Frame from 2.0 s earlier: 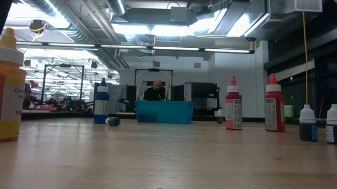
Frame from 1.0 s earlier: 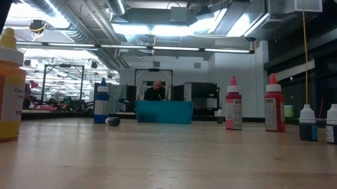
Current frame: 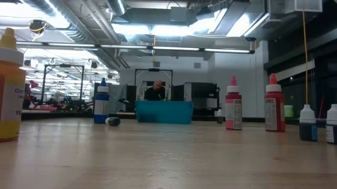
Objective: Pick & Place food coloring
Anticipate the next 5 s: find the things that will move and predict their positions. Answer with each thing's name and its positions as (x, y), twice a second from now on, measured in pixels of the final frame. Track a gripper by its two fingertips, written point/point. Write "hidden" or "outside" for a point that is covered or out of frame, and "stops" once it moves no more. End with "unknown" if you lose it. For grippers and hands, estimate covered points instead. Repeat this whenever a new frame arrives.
small white-capped dropper bottle: hidden hidden hidden hidden hidden hidden hidden hidden (170, 18) (170, 48) (163, 77)
robot's left gripper: outside outside outside outside outside outside outside outside (167, 7)/(168, 5) (170, 47)/(171, 46) (162, 75)/(164, 75)
robot's right gripper: outside outside outside outside outside outside outside outside outside (250, 20)/(252, 37) (259, 42)/(257, 59)

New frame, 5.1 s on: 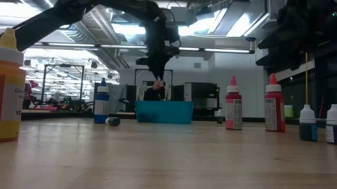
small white-capped dropper bottle: (161, 82) (158, 90) (159, 93) (167, 79) (164, 53) (164, 37) (164, 32) (162, 32) (160, 31) (157, 24) (128, 16)
robot's left gripper: (159, 80)/(161, 79) (158, 87)/(160, 87) (158, 90)/(160, 90) (164, 76)/(166, 76) (159, 64)/(161, 63) (162, 29)/(163, 28) (161, 29)/(162, 28) (158, 30)/(159, 29) (158, 30)/(159, 28) (155, 21)/(155, 19) (134, 15)/(135, 13)
robot's right gripper: (259, 45)/(258, 62) (256, 50)/(256, 64) (257, 56)/(257, 69) (256, 56)/(257, 69) (257, 56)/(256, 69) (259, 48)/(255, 63) (264, 61)/(266, 70) (266, 71)/(269, 83) stops

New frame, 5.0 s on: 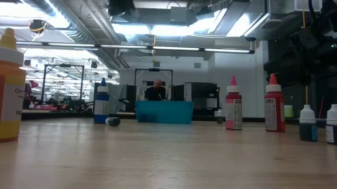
robot's left gripper: (134, 15)/(135, 13) (142, 54)/(143, 53) (154, 89)/(155, 89) (150, 106)/(152, 106) (146, 110)/(149, 110) (145, 101)/(151, 101) (136, 75)/(143, 73) (117, 66)/(121, 65) (106, 90)/(108, 90) (100, 91)/(101, 91) (103, 91)/(104, 90)

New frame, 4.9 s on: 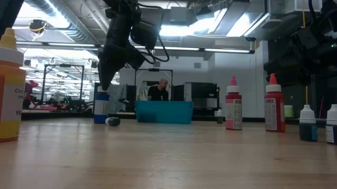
blue food coloring bottle: (102, 103) (100, 103) (109, 92) (125, 87) (146, 88) (148, 101) (148, 106) stops
robot's left gripper: (102, 91)/(104, 90) (99, 91)/(100, 91) (105, 84)/(106, 83) (123, 64)/(125, 63) (143, 77)/(145, 77) (147, 91)/(149, 92) (145, 93)/(148, 93) (143, 80)/(148, 80) (152, 51)/(159, 47) (116, 52)/(111, 39) (61, 57)/(47, 48)

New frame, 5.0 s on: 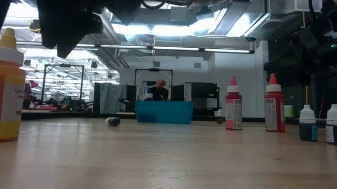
yellow food coloring bottle: (8, 91) (8, 91) (8, 91) (8, 91) (5, 91) (44, 79) (110, 57) (148, 65) (168, 91) (163, 102) (157, 106)
robot's left gripper: (61, 57)/(47, 48) (43, 51)/(30, 39) (19, 64)/(3, 55) (8, 64)/outside (5, 64)/outside (27, 60)/(19, 56) (109, 38)/(112, 35) (147, 55)/(151, 53) (164, 83)/(167, 83) (159, 92)/(160, 93) (155, 97)/(156, 98)

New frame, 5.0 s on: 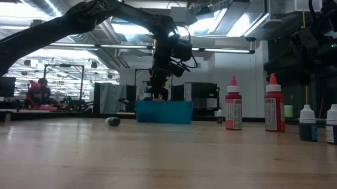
robot's left gripper: (155, 97)/(156, 98) (154, 96)/(154, 97) (159, 88)/(161, 91) (156, 59)/(166, 60) (142, 42)/(158, 41) (122, 54)/(143, 56) (97, 80)/(120, 84) (124, 102)/(143, 101) (104, 112)/(125, 112) (92, 118)/(114, 119) (98, 125)/(118, 123)

